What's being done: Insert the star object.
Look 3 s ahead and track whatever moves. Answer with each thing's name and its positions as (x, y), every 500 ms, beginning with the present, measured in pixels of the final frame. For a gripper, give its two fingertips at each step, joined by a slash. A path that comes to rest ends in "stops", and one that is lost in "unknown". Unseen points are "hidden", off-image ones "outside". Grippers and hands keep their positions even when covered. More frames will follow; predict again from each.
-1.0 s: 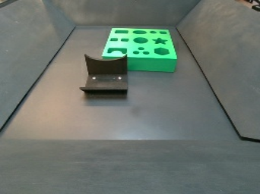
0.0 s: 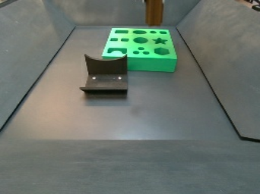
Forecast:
brown star-shaped peg: (154, 7) (157, 19) (158, 24) (162, 26) (160, 26) (161, 26) (162, 27)
robot gripper: (145, 2)/(164, 4) (148, 15)/(166, 18) (149, 20)/(167, 22) (153, 22)/(171, 24) (151, 22)/(169, 25) (152, 22)/(169, 25) (154, 23)/(171, 26)

